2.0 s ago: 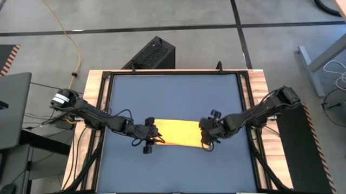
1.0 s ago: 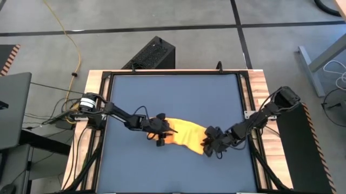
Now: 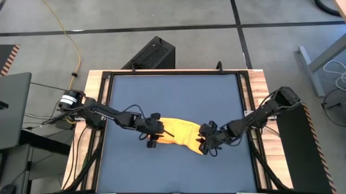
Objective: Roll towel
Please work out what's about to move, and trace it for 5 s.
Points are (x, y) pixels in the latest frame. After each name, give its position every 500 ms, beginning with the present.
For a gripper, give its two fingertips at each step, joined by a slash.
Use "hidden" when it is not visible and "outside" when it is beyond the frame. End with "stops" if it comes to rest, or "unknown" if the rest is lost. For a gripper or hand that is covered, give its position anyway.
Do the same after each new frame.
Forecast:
yellow towel: (180, 135) (178, 134) (177, 133) (181, 129) (180, 129) (180, 129) (180, 128) (181, 128) stops
robot's left gripper: (165, 131)/(164, 135) (155, 132)/(155, 136) (156, 130)/(156, 133) (163, 122)/(163, 123) (157, 126)/(157, 130) (163, 134)/(162, 140) (163, 133)/(162, 138) (160, 129)/(160, 130) (165, 123)/(165, 123) (158, 122)/(158, 122) (148, 119)/(148, 121)
robot's right gripper: (196, 140)/(198, 136) (195, 141)/(197, 136) (195, 141)/(197, 137) (201, 135)/(203, 131) (202, 129)/(205, 125) (201, 126)/(204, 122) (201, 126)/(204, 122) (202, 126)/(205, 122) (190, 132)/(191, 128) (192, 140)/(194, 135) (192, 140)/(194, 136)

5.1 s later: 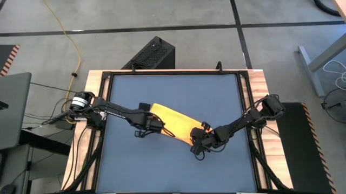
robot's left gripper: (144, 116)/(144, 119) (152, 130)/(152, 133) (152, 126)/(152, 129) (152, 124)/(152, 129) (149, 121)/(149, 122) (145, 123)/(145, 123) (139, 126)/(138, 128) (147, 129)/(146, 133) (147, 126)/(146, 130) (149, 126)/(149, 127) (145, 120)/(145, 120)

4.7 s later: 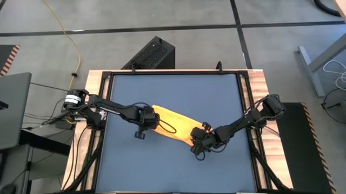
robot's left gripper: (149, 124)/(149, 124) (142, 124)/(142, 124) (141, 131)/(140, 132) (155, 139)/(155, 139) (153, 131)/(153, 131) (148, 122)/(148, 122) (148, 120)/(148, 120) (150, 124)/(150, 124) stops
robot's right gripper: (193, 142)/(195, 138) (193, 142)/(195, 138) (194, 142)/(196, 138) (193, 143)/(195, 139) (193, 143)/(195, 139) (193, 143)/(195, 139) (193, 143)/(195, 139) (193, 143)/(195, 139) (192, 143)/(194, 139) (195, 137)/(197, 132) (175, 132)/(177, 128)

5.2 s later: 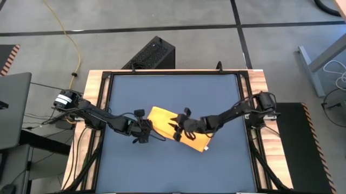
yellow towel: (180, 129) (180, 129) (179, 129) (179, 129) (179, 129) (179, 130) (179, 131) (177, 132) (175, 133) stops
robot's left gripper: (151, 124)/(151, 124) (151, 124)/(151, 124) (150, 124)/(150, 124) (151, 124)/(151, 124) (151, 128)/(151, 128) (149, 129)/(149, 129) (147, 135)/(147, 135) (143, 138)/(143, 138) (143, 140)/(143, 141) (142, 134)/(142, 134) (144, 132)/(142, 137)
robot's right gripper: (169, 124)/(171, 120) (156, 128)/(158, 124) (153, 134)/(154, 129) (154, 133)/(156, 129) (154, 134)/(156, 130) (155, 134)/(157, 130) (157, 138)/(158, 133) (160, 141)/(162, 136) (161, 145)/(162, 140) (173, 142)/(175, 137) (180, 141)/(182, 136)

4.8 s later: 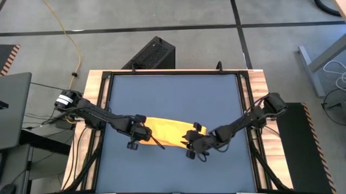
robot's right gripper: (180, 142)/(182, 137) (181, 141)/(182, 136) (190, 149)/(191, 144) (198, 155)/(199, 150) (200, 158)/(202, 153) (201, 158)/(202, 152) (201, 155)/(202, 150) stops

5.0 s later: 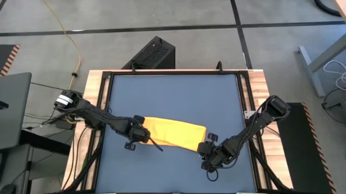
robot's left gripper: (140, 133)/(140, 136) (142, 133)/(142, 133) (141, 135)/(141, 135) (140, 138)/(140, 138) (141, 142)/(141, 142) (139, 142)/(139, 142) stops
robot's right gripper: (200, 154)/(201, 148) (200, 154)/(201, 148) (200, 153)/(201, 148) (199, 152)/(200, 147) (199, 153)/(201, 148) (200, 153)/(201, 147) (199, 153)/(199, 147) (197, 154)/(197, 149) (198, 152)/(198, 148) (200, 146)/(200, 146) (203, 140)/(203, 140)

